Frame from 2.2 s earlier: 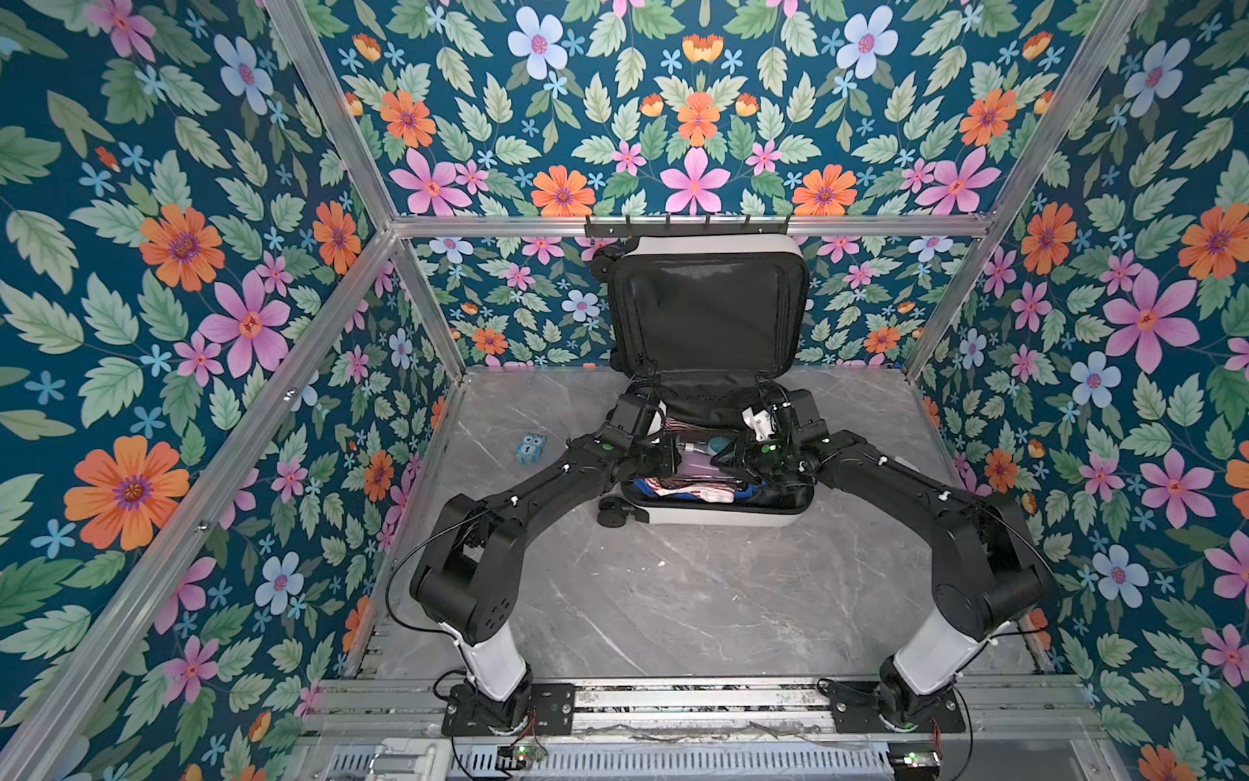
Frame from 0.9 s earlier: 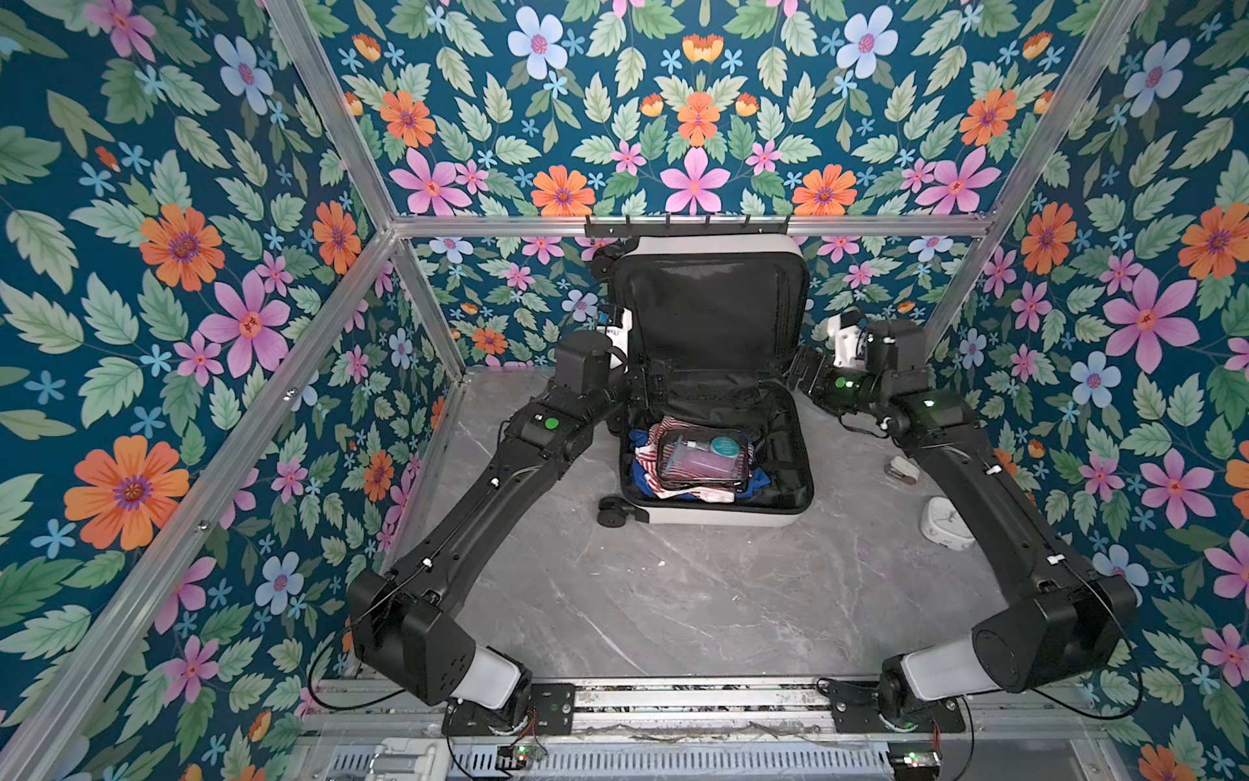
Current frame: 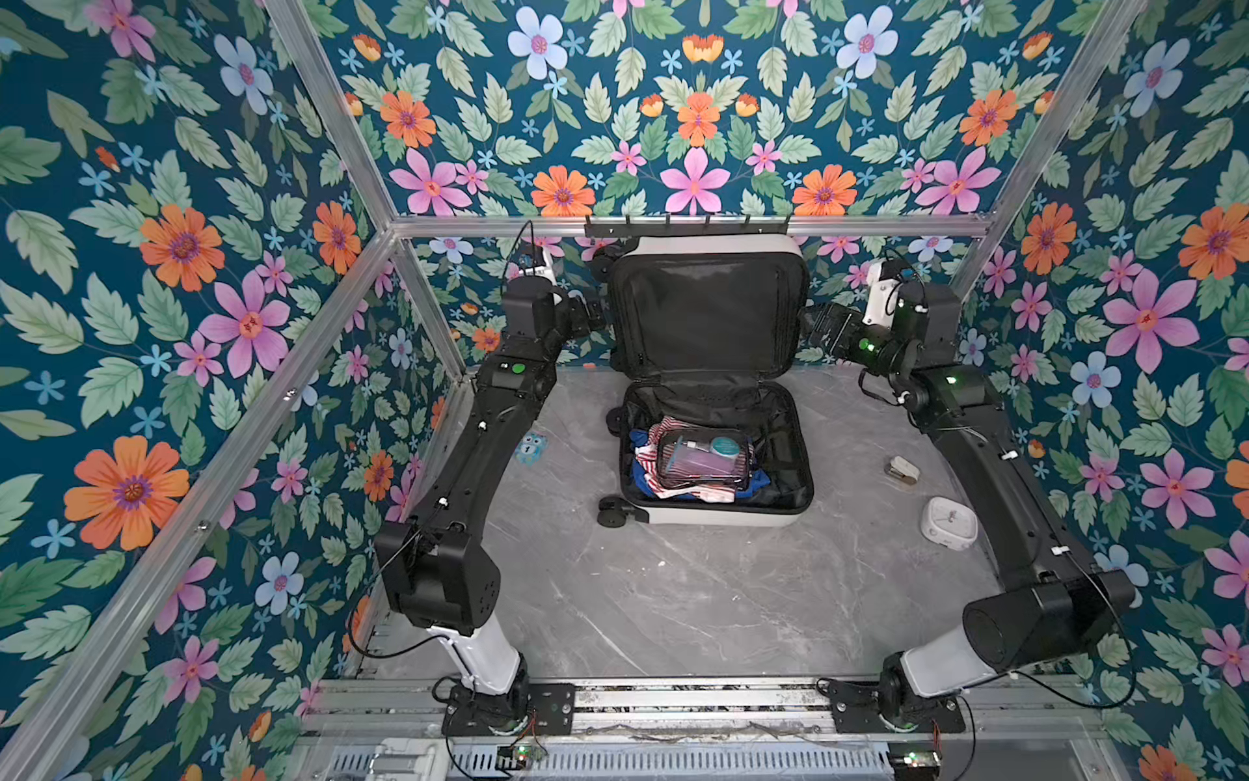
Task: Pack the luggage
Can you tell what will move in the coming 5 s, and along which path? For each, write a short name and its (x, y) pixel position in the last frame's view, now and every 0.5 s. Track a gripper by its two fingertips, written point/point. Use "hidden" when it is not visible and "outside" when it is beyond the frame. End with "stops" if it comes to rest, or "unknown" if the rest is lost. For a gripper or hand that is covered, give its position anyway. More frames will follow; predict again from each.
white wheeled suitcase: (706, 383) (706, 383) (706, 383) (706, 383) (706, 383) (707, 387) (710, 410) (712, 438) stops
robot's left gripper: (549, 292)/(599, 283) (530, 293)/(560, 275) (549, 268)/(566, 251) (598, 270)/(612, 257) (615, 267)/(628, 255) (619, 272)/(632, 260) (623, 324)/(634, 315) (591, 442)/(618, 429) (579, 447)/(609, 433) (589, 456)/(618, 444) (605, 482)/(635, 474)
robot's right gripper: (804, 310)/(846, 324) (818, 287)/(851, 310) (812, 254)/(838, 279) (804, 229)/(826, 254) (791, 241)/(809, 266) (791, 257)/(809, 280) (804, 302)/(822, 324) (821, 397)/(849, 416) (844, 440)/(866, 460) (830, 468)/(850, 488) (793, 415)/(811, 429)

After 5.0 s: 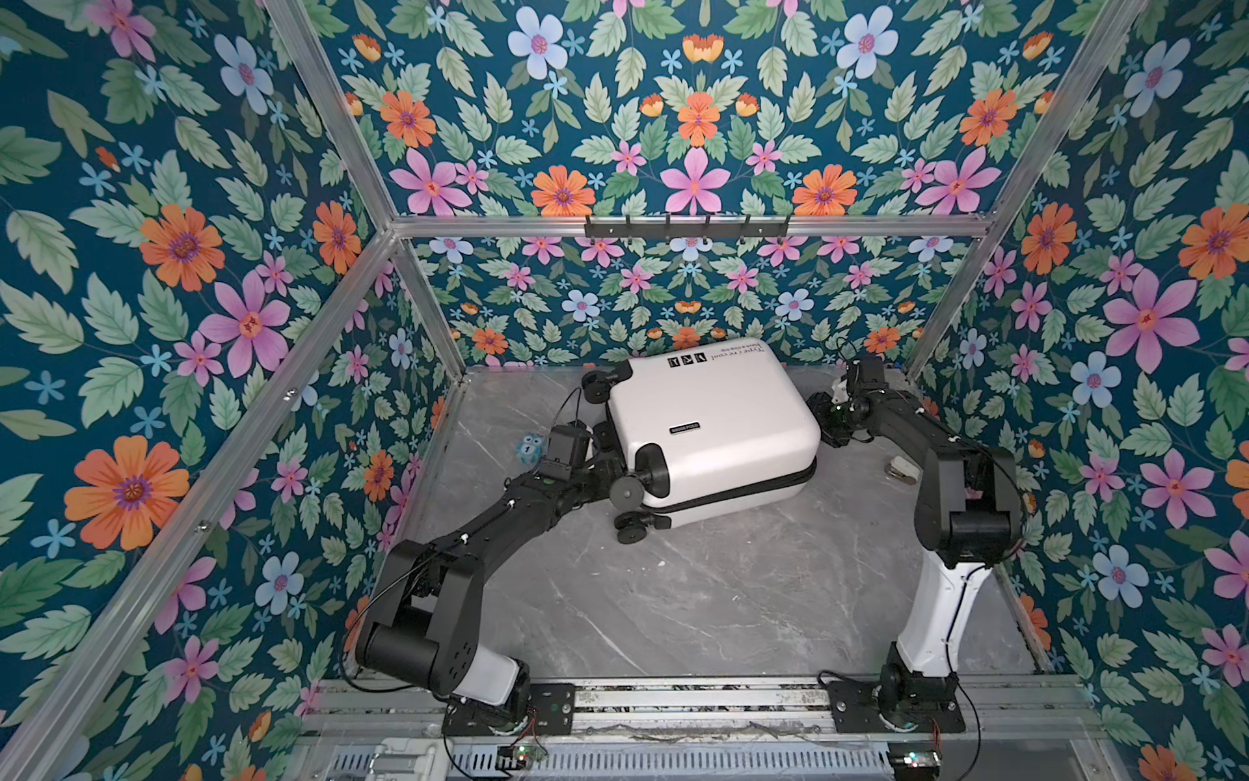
robot's left gripper: (605, 482)/(635, 474) (602, 501)/(635, 495) (545, 410)/(582, 398) (554, 385)/(583, 375) (571, 416)/(597, 408) (585, 428)/(612, 424) (600, 444)/(629, 439) (603, 458)/(632, 452) (606, 465)/(633, 459) (606, 501)/(629, 498) (621, 484)/(645, 489)
robot's right gripper: (793, 415)/(811, 429) (788, 379)/(807, 395) (821, 412)/(844, 431) (790, 495)/(808, 503) (767, 467)/(787, 478) (772, 451)/(788, 462) (772, 433)/(795, 447) (774, 414)/(797, 427) (812, 426)/(833, 444) (805, 440)/(829, 454) (786, 454)/(822, 465)

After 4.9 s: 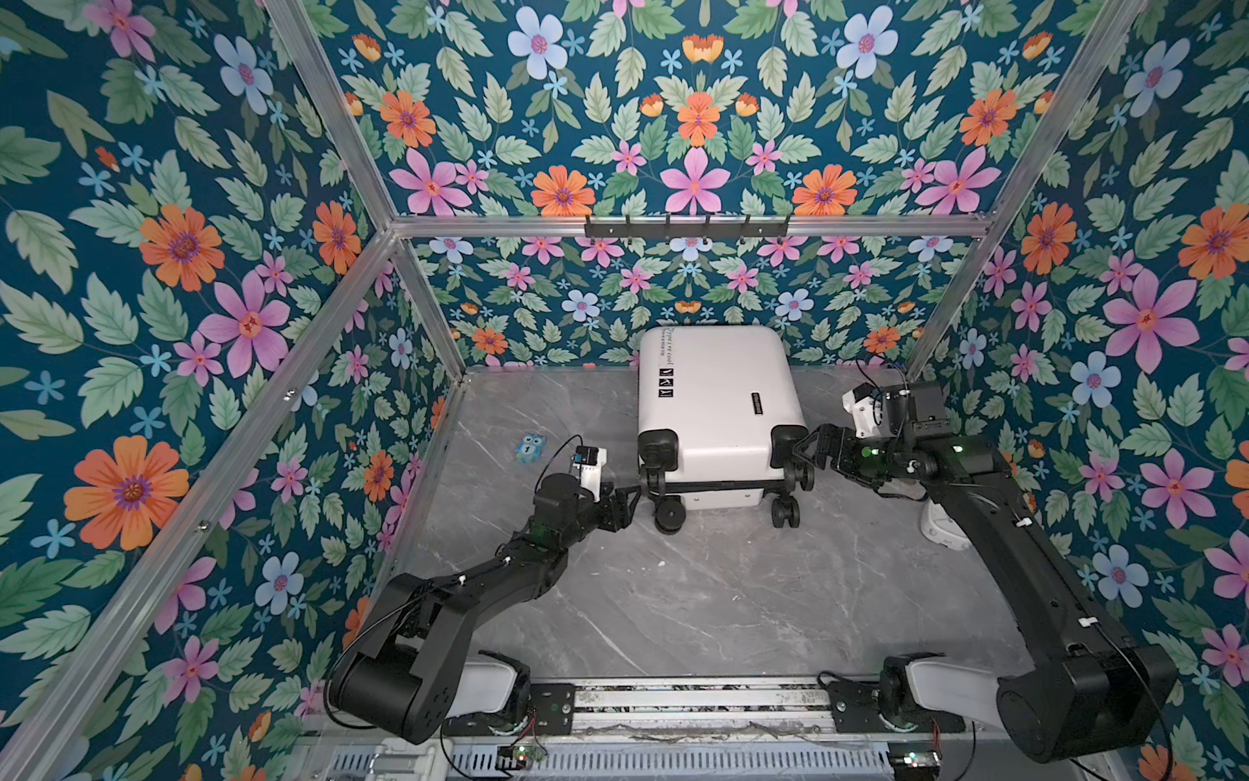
robot's left gripper: (619, 484)/(644, 489) (632, 466)/(653, 474) (672, 455)/(692, 467) (662, 488)/(680, 502) (663, 492)/(676, 502) (675, 481)/(686, 491) (681, 479)/(690, 487) (687, 484)/(687, 484) (683, 488)/(683, 488) (685, 492)/(685, 492) (698, 502)/(698, 502)
robot's right gripper: (795, 449)/(829, 462) (731, 478)/(769, 478) (724, 470)/(763, 471) (704, 484)/(744, 480) (691, 483)/(725, 478) (696, 479)/(710, 477) stops

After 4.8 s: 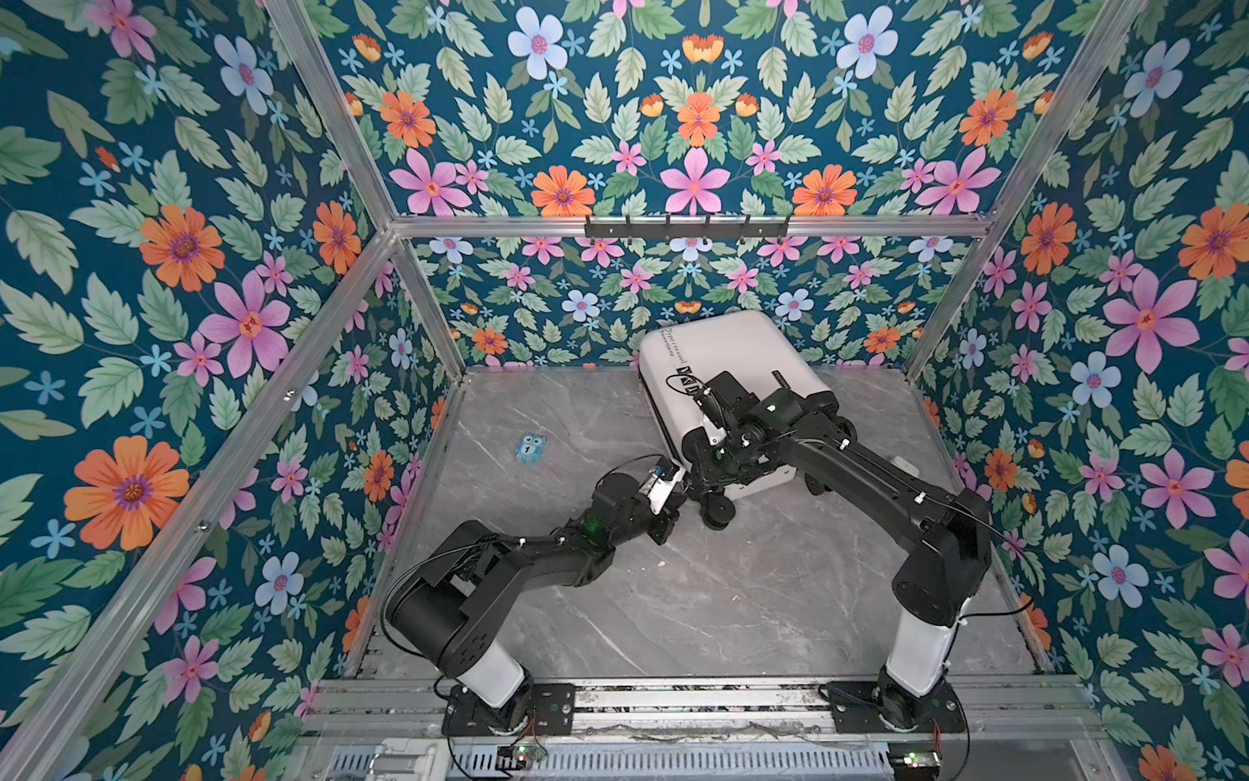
white wheeled suitcase: (738, 408) (738, 408) (738, 408) (738, 408) (738, 408) (738, 408) (731, 408) (710, 414) (673, 425) (652, 433) (654, 434)
robot's left gripper: (692, 498)/(692, 498) (707, 502)/(708, 502) (708, 499)/(709, 500) (710, 499)/(710, 499) (712, 498)/(712, 498) (711, 498)/(711, 498) (700, 495)/(700, 495) (700, 499)/(700, 499) (711, 502)/(711, 502) (732, 508)/(732, 508) (729, 501)/(744, 515)
robot's right gripper: (696, 478)/(713, 476) (693, 481)/(709, 479) (713, 470)/(757, 468) (832, 458)/(880, 475) (818, 437)/(863, 445) (821, 432)/(839, 432) (803, 442)/(820, 443) (775, 454)/(791, 456) (731, 469)/(749, 469) (716, 480)/(733, 480) (716, 478)/(741, 477)

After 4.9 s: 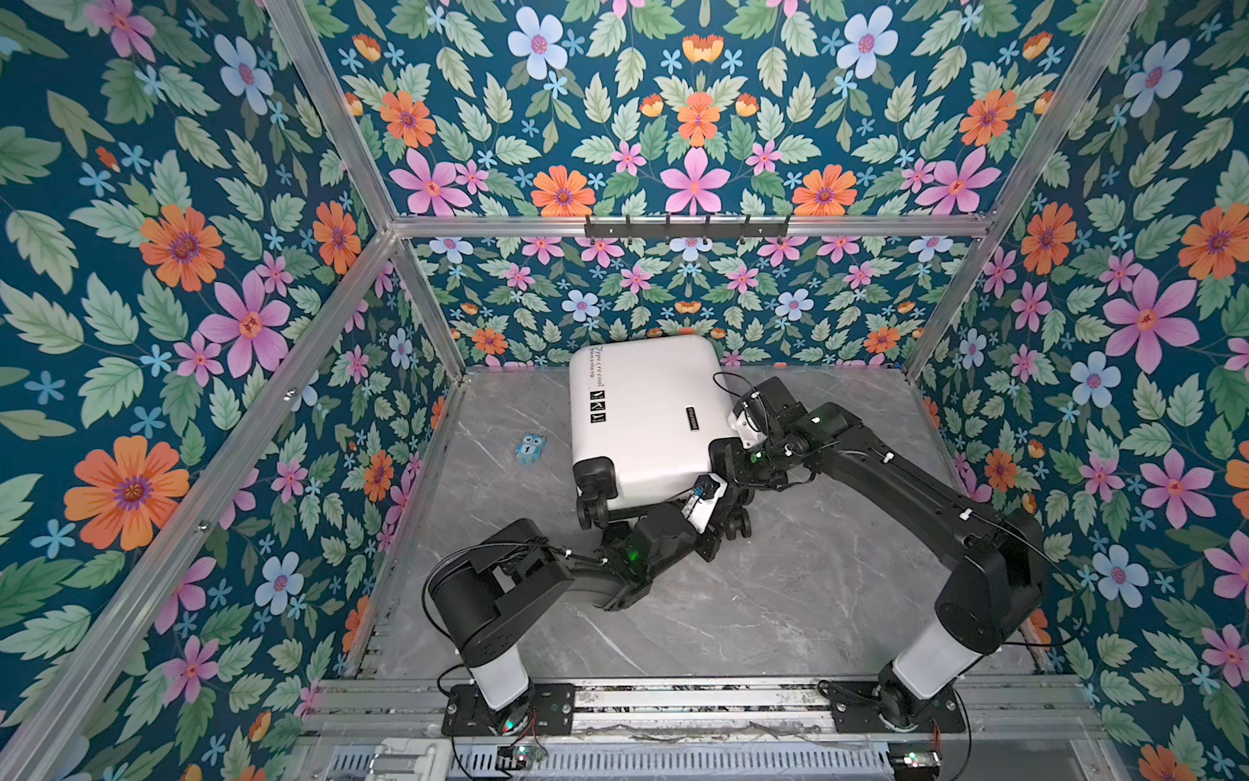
white wheeled suitcase: (654, 433) (656, 435) (658, 433) (658, 432) (658, 432) (655, 434) (669, 434) (679, 433) (679, 433) (687, 432) (689, 432)
robot's left gripper: (734, 506)/(736, 508) (714, 498)/(734, 515) (712, 465)/(740, 477) (672, 462)/(704, 466) (533, 433)/(558, 421) (557, 420)/(572, 410) (574, 410)/(590, 401) (585, 381)/(602, 374) (632, 424)/(663, 424) (710, 510)/(745, 515) (723, 522)/(760, 527)
robot's right gripper: (718, 481)/(734, 481) (738, 452)/(781, 454) (779, 464)/(811, 474) (765, 482)/(797, 492) (763, 483)/(779, 495) (740, 502)/(753, 511) (731, 513)/(747, 524) (764, 509)/(801, 526) (801, 507)/(840, 524) (778, 522)/(808, 529) (775, 525)/(805, 533)

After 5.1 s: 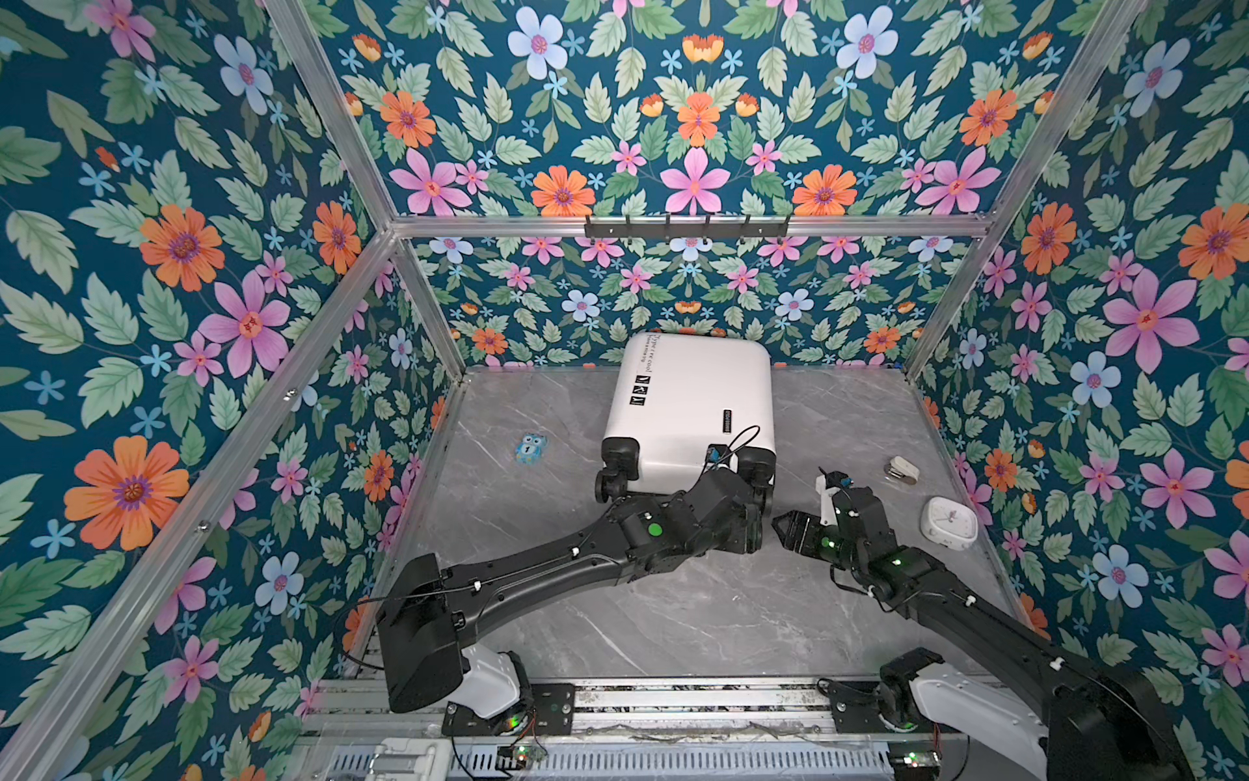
robot's left gripper: (728, 517)/(766, 522) (749, 510)/(785, 517) (752, 508)/(782, 514) (755, 500)/(775, 503) (759, 494)/(780, 498) (760, 495)/(780, 499) (761, 496)/(781, 499) (761, 496)/(781, 500) (758, 497)/(779, 500) (756, 501)/(776, 505) (743, 507)/(763, 512)
robot's right gripper: (773, 523)/(801, 530) (765, 525)/(794, 534) (770, 528)/(796, 535) (758, 531)/(777, 530) (750, 510)/(766, 507) (744, 507)/(756, 505) (741, 503)/(751, 502) (741, 502)/(744, 502) (749, 507)/(749, 507) (766, 509)/(766, 509) (775, 496)/(776, 496)

